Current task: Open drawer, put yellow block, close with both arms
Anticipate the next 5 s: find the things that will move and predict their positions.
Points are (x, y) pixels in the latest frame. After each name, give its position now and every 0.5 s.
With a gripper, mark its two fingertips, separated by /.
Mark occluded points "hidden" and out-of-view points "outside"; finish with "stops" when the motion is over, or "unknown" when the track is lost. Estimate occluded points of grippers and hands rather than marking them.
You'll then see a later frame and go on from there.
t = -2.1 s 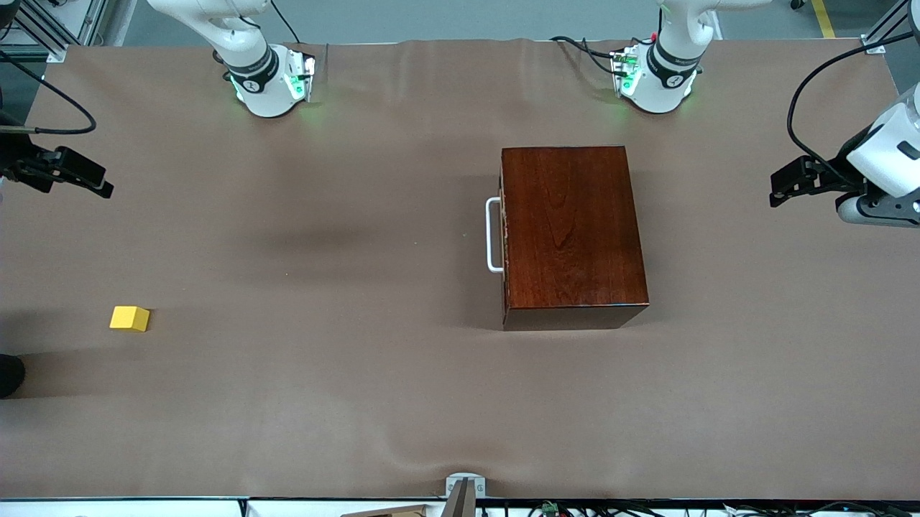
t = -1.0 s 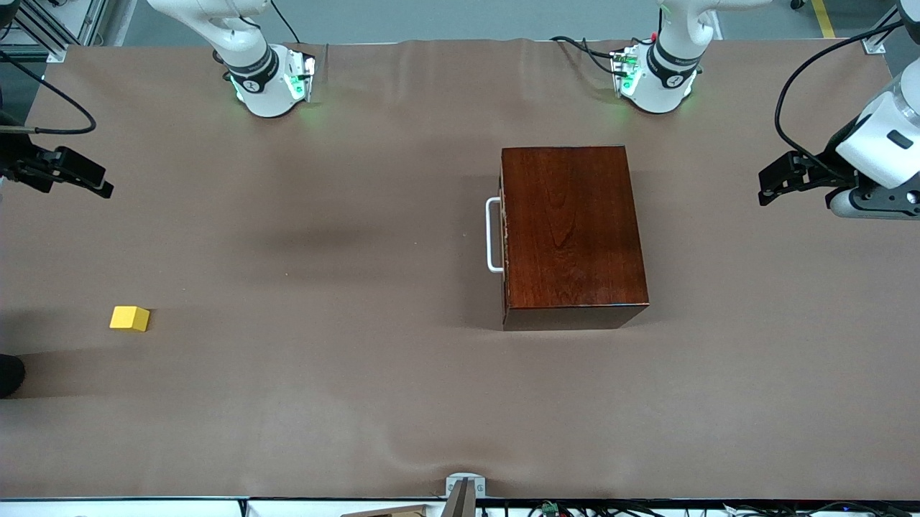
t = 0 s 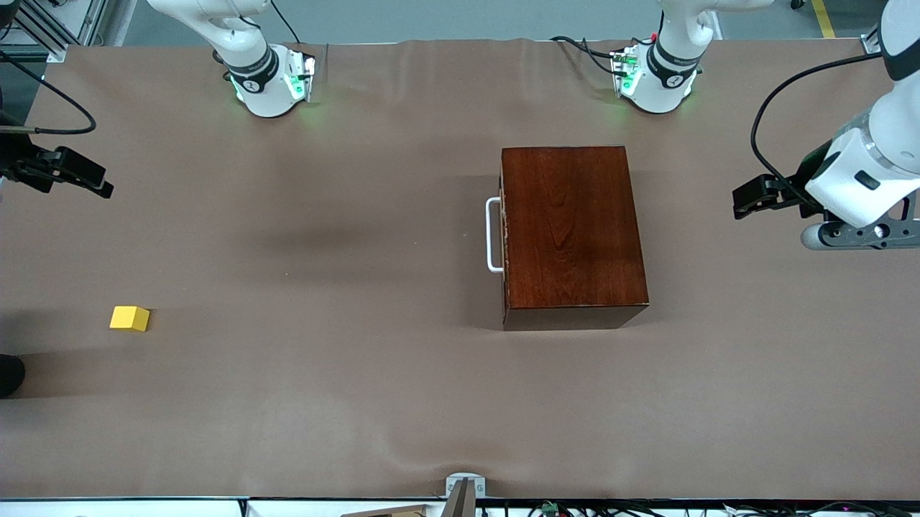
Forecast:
robot's left gripper: (737, 214)/(798, 212) (750, 228)/(795, 218) (674, 264)/(720, 253) (578, 249)/(626, 236) (497, 238)/(541, 222) (455, 217)/(496, 205) (449, 225)/(490, 216) (454, 230)/(493, 221) (452, 235)/(490, 227) (448, 240)/(486, 231) (437, 241)/(476, 232)

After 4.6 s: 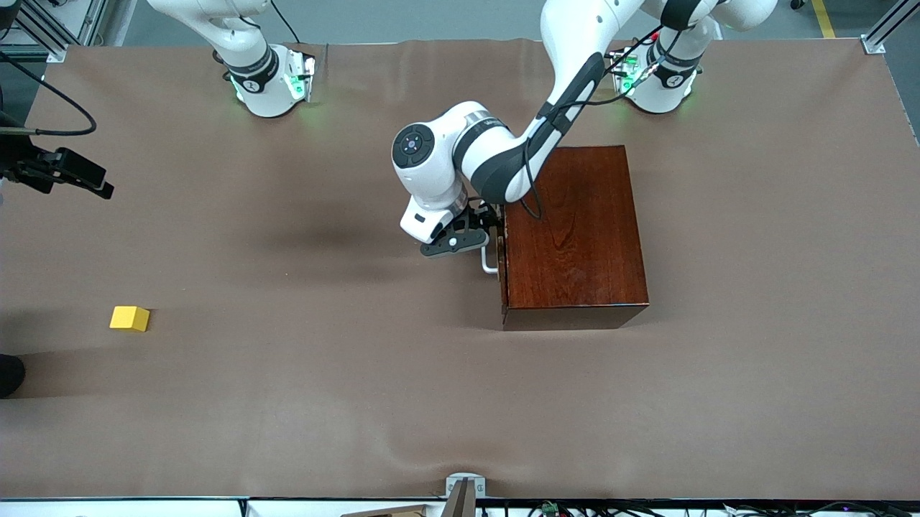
wooden drawer with white handle: (556, 237) (546, 237) (544, 237) (543, 237) (533, 237) (515, 238) (502, 238) stops
robot's left gripper: (446, 241)/(484, 231) (435, 242)/(474, 234) (433, 243)/(472, 234) (431, 243)/(470, 235) (424, 243)/(463, 236) (396, 241)/(437, 237) (387, 241)/(428, 238) (386, 241)/(427, 238) (385, 243)/(426, 239) (363, 239)/(408, 238) (371, 252)/(419, 249)

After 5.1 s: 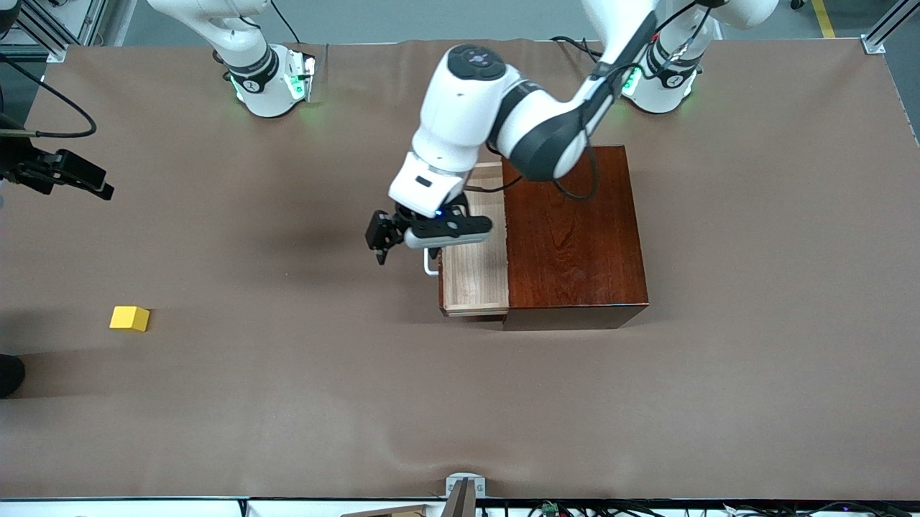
yellow block: (129, 319) (129, 319) (129, 319) (129, 319) (129, 319) (129, 319) (129, 319) (129, 319) (122, 324) (88, 305) (136, 278)
robot's left gripper: (380, 261)/(427, 255) (439, 299)/(484, 283) (580, 334)/(602, 305) (668, 350)/(677, 310) (686, 328)/(708, 289) (681, 269)/(723, 244) (683, 238)/(730, 222) (721, 228)/(771, 220) (751, 233)/(805, 229) (768, 212)/(827, 215) (779, 195)/(839, 199)
robot's right gripper: (53, 189)/(108, 194) (52, 189)/(108, 194) (20, 206)/(77, 210) outside/(29, 246) outside/(47, 290) (53, 323)/(98, 319) (86, 314)/(126, 315) (109, 317)/(146, 318) (121, 319)/(142, 319) (55, 311)/(82, 310) (98, 284)/(130, 281)

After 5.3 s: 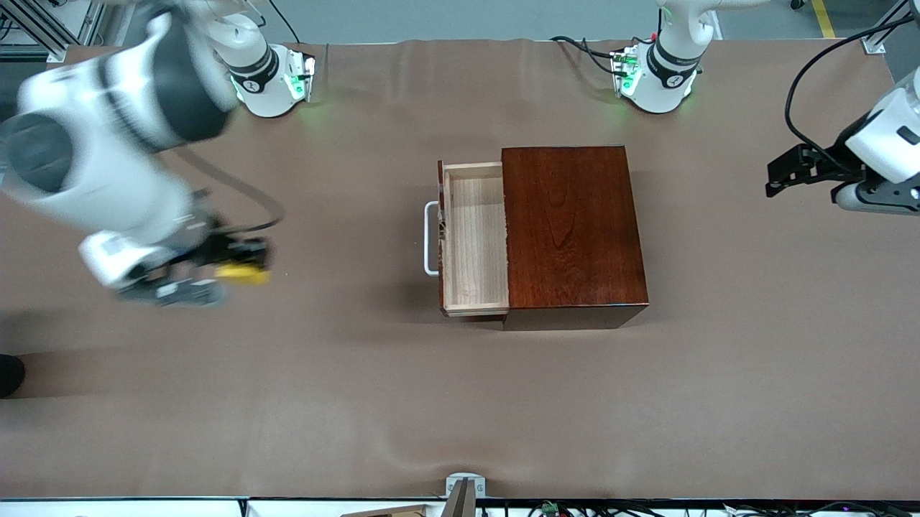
yellow block: (241, 269) (364, 258) (470, 250) (472, 261) (473, 272) (474, 280) stops
robot's left gripper: (770, 193)/(830, 198) (767, 192)/(827, 198) (766, 192)/(826, 198) (764, 194)/(824, 199) (764, 194)/(824, 199) (763, 195)/(823, 199) (764, 195)/(823, 199) (757, 199)/(815, 201) (711, 214)/(762, 201) (622, 215)/(664, 187) (536, 219)/(567, 182)
robot's right gripper: (230, 264)/(261, 265) (402, 240)/(431, 243) (455, 259)/(481, 262) (462, 275)/(486, 279) (459, 276)/(492, 281) (450, 253)/(494, 261) (347, 225)/(398, 235) (144, 232)/(197, 237) (72, 222)/(125, 229) (58, 218)/(113, 222) (51, 216)/(106, 220)

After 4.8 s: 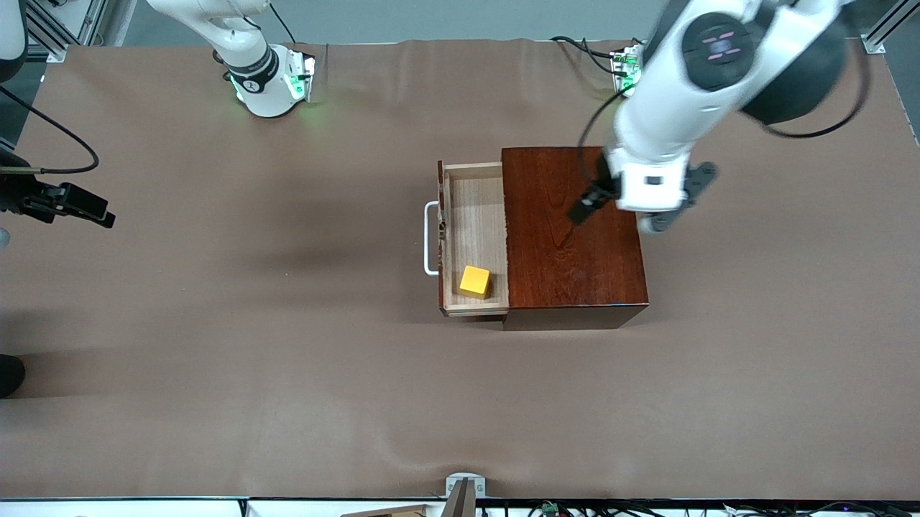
wooden drawer with white handle: (499, 238) (499, 238) (499, 238) (499, 238) (504, 238) (510, 237) (522, 237) (542, 237) (562, 237) stops
robot's left gripper: (577, 218)/(612, 184) (493, 224)/(518, 185) (444, 229)/(451, 186) (419, 248)/(415, 208) (429, 261)/(427, 222) (436, 256)/(436, 218) (457, 258)/(455, 219) (502, 271)/(497, 232) (500, 271)/(497, 232) (496, 267)/(494, 226) (616, 318)/(604, 270)
robot's right gripper: (55, 217)/(109, 222) (42, 213)/(98, 218) (39, 208)/(95, 216) (35, 204)/(93, 208) stops

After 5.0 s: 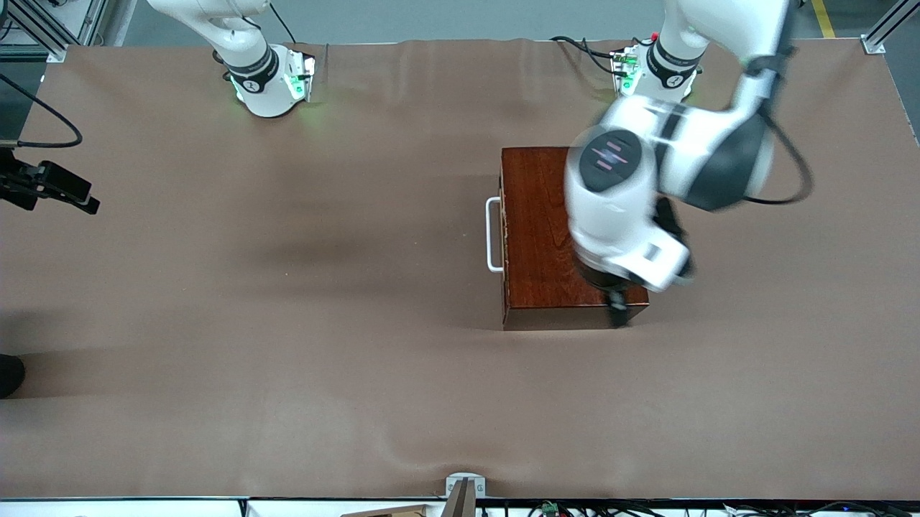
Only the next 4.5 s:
robot's left gripper: (616, 318)/(604, 270) (721, 346)/(704, 296) (773, 345)/(760, 294) (779, 308)/(774, 258) (760, 272)/(773, 229) (748, 255)/(782, 225) (739, 233)/(784, 217) (745, 215)/(797, 209) (763, 203)/(819, 200) (771, 194)/(831, 194)

